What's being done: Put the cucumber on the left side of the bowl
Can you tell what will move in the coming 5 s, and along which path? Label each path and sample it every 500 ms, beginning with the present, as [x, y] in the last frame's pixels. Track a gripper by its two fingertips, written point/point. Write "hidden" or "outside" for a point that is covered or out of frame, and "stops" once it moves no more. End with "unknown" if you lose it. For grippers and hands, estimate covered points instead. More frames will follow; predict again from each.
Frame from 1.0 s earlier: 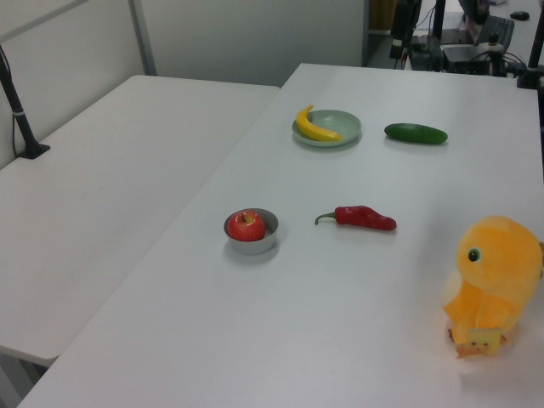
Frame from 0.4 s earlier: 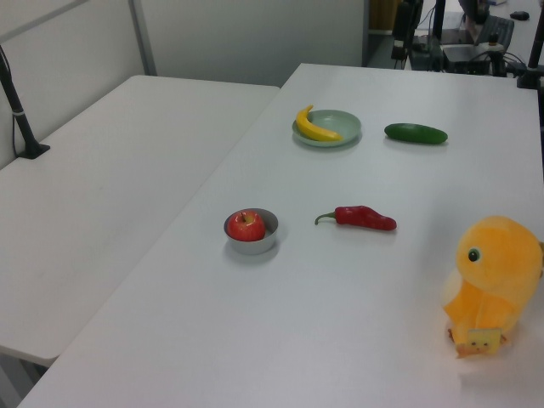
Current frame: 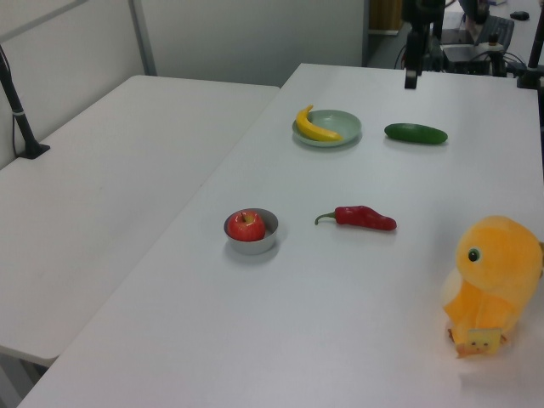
green cucumber: [416, 133] [416, 133] [416, 133] [416, 133] [412, 131] [382, 113] [322, 107] [275, 157] [258, 229] [255, 256] [255, 264]
gripper: [416, 77]/[410, 90] [439, 122]/[436, 138] [427, 107]/[421, 122] [425, 123]/[418, 139] [421, 131]/[418, 139] [392, 109]/[390, 117] [333, 97]/[330, 104] [275, 163]/[270, 170] [266, 231]/[261, 238] [263, 257]/[257, 265] [263, 254]/[255, 263]

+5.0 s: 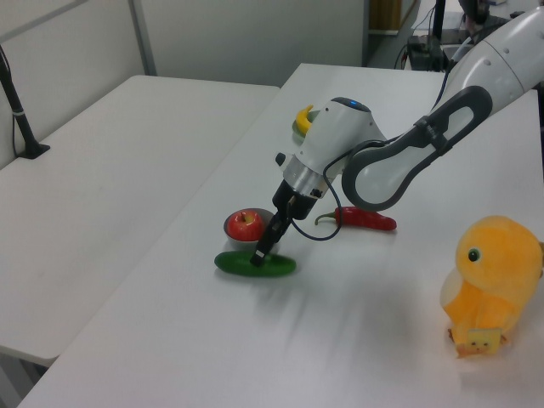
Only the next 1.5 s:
gripper: [263, 254]/[255, 263] [259, 235]/[248, 248] [281, 174]/[269, 185] [381, 80]/[370, 91]

